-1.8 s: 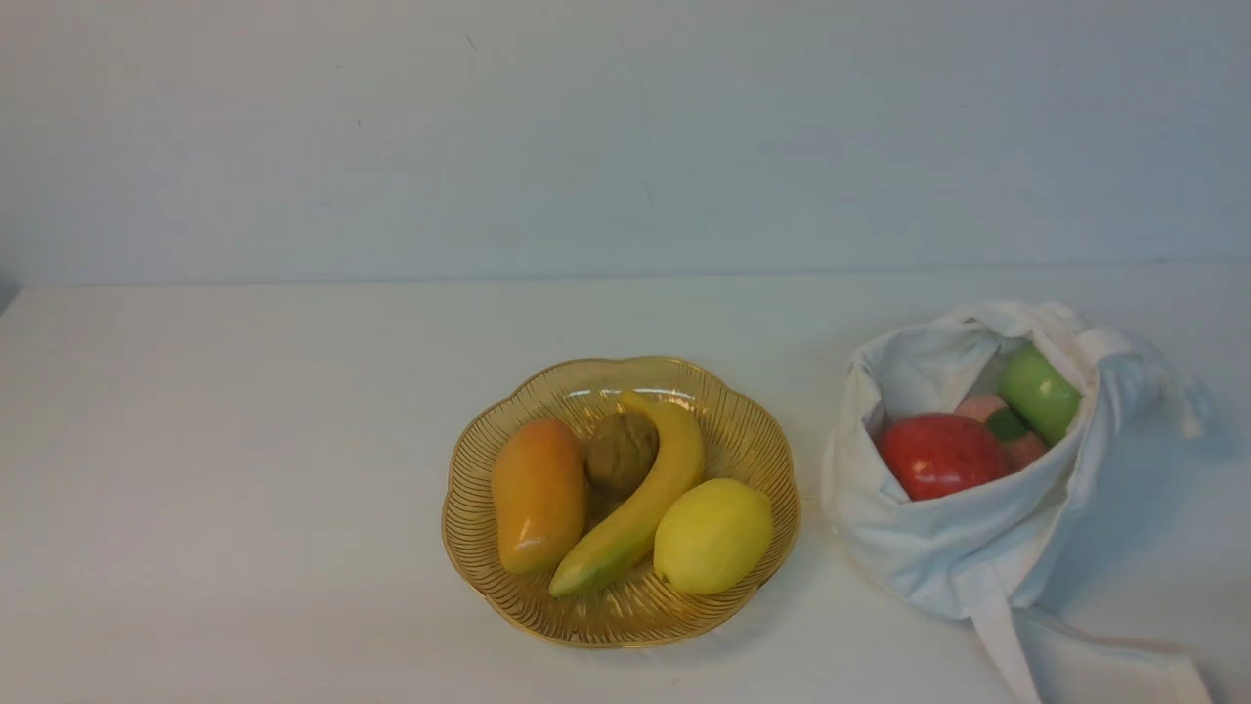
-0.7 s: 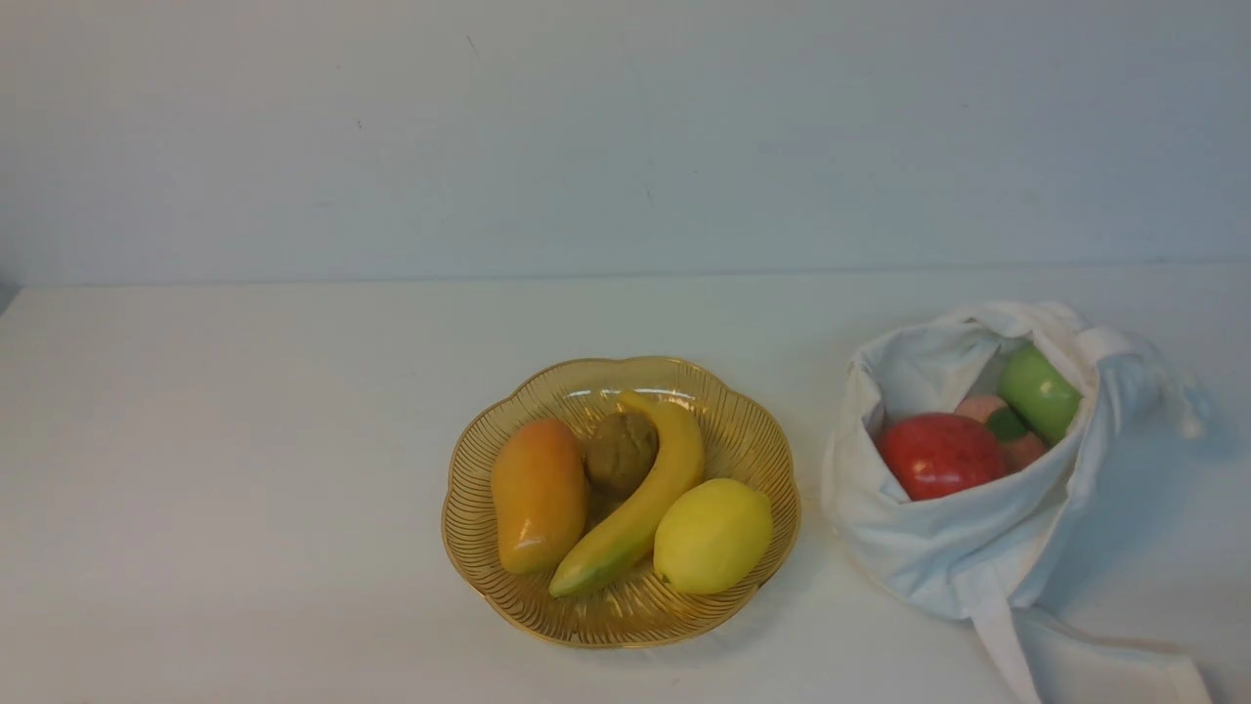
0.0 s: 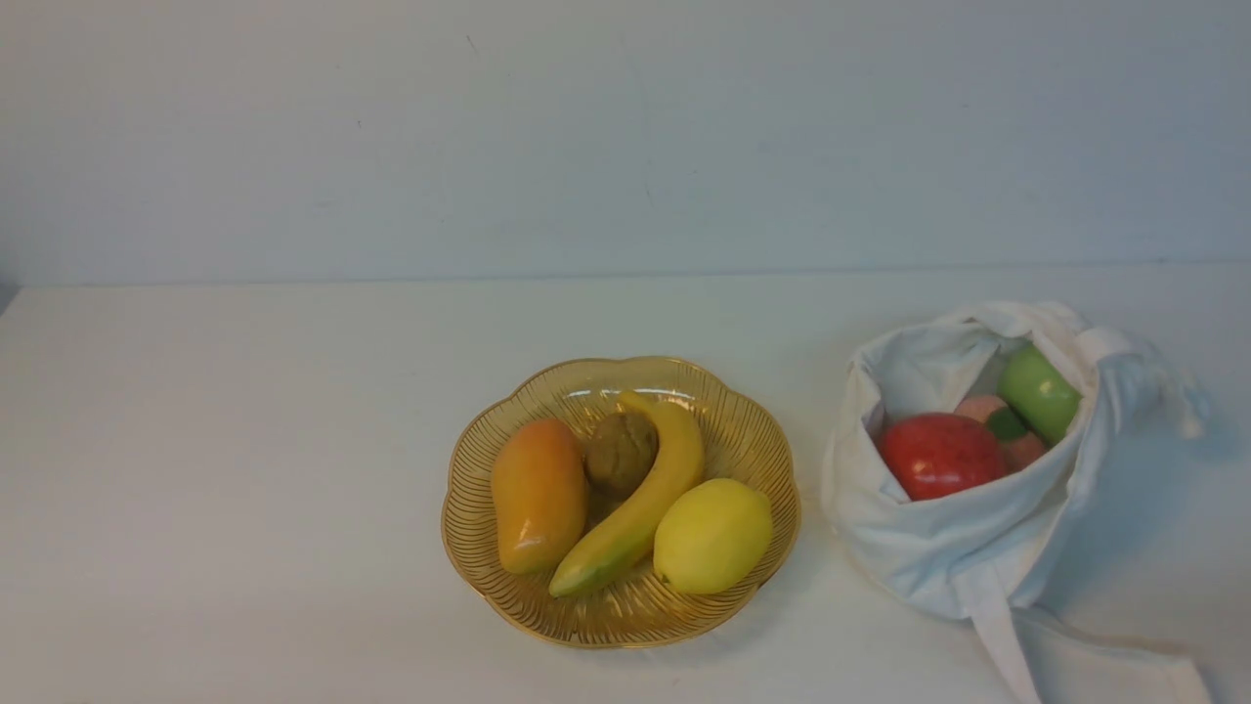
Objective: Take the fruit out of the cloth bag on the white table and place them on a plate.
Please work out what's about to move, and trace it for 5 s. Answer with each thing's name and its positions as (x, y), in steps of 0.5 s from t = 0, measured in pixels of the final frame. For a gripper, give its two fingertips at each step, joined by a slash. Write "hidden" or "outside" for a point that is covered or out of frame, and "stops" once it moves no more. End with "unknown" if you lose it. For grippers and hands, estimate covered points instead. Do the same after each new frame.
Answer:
red apple: (942, 465) (942, 465) (942, 465) (948, 467) (956, 469) (964, 471) (961, 369) (888, 324) (604, 491) (618, 550) (632, 564)
robot's right gripper: outside outside outside (1036, 348)/(1040, 347) (886, 418)/(974, 395) (895, 478)/(1002, 452) (921, 468)/(1015, 443) (842, 255)/(944, 238) (555, 511)/(635, 467) (568, 548)/(648, 496) (565, 462)/(656, 401)

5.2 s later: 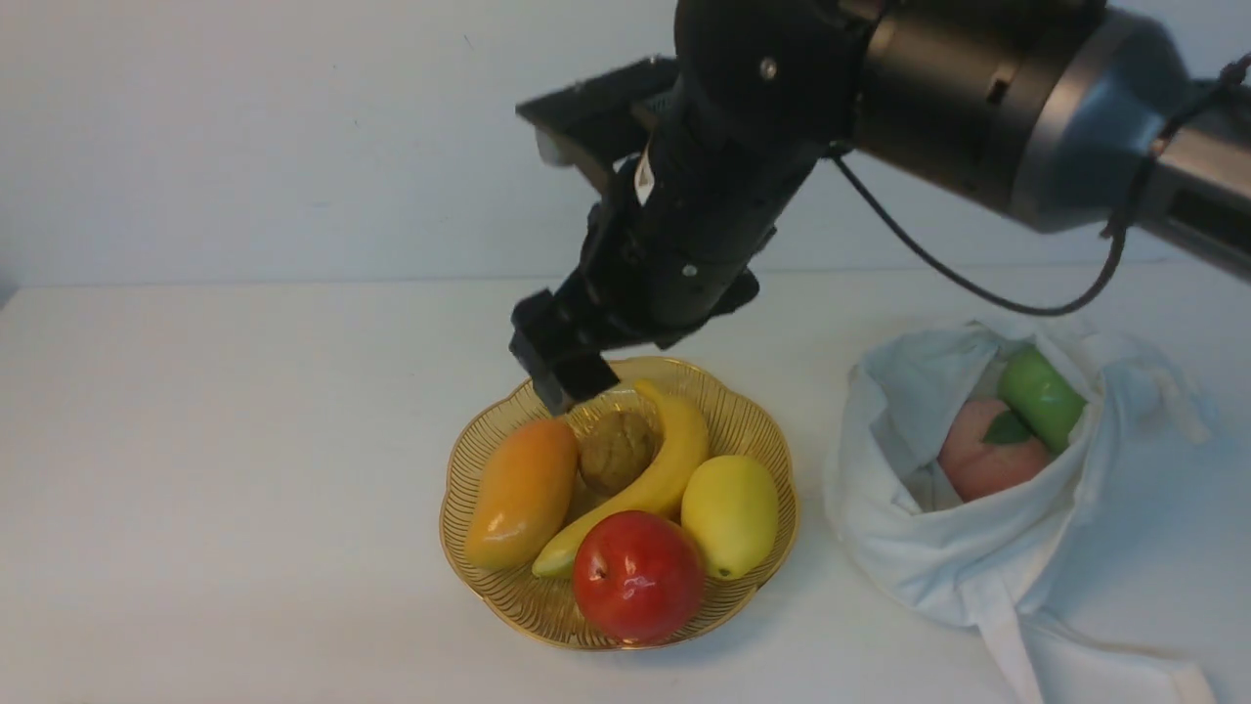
robot's right gripper: (552, 395)/(645, 337) outside outside outside outside outside outside outside stops

